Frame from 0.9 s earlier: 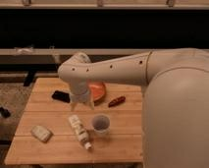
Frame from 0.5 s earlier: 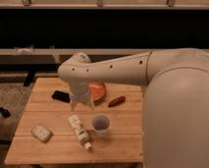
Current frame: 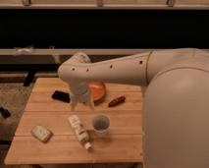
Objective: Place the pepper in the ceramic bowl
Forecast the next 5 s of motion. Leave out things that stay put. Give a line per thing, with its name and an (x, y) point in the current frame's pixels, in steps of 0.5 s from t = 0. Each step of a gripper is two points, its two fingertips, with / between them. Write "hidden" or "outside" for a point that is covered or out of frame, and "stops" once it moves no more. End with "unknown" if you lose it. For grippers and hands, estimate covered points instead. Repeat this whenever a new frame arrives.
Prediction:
dark red pepper: (117, 102) (117, 102) (117, 102) (117, 102) (117, 102) (117, 102) (117, 102) (117, 102) (117, 102) (116, 102) (113, 95)
robot's right gripper: (73, 111)/(93, 108) (73, 111)/(93, 108) (73, 111)/(93, 108) (76, 108)/(96, 106) (91, 95)/(110, 95) (109, 89)/(126, 93) (111, 92)/(126, 97) (112, 94)/(127, 99) (111, 96)/(125, 102) (112, 99)/(122, 103) (116, 92)/(117, 93)

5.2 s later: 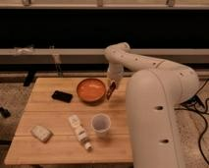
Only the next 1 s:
dark red pepper: (111, 91) (105, 87) (100, 84)
robot's right gripper: (112, 87)/(113, 88) (100, 80)/(108, 81) (90, 80)/(108, 81)

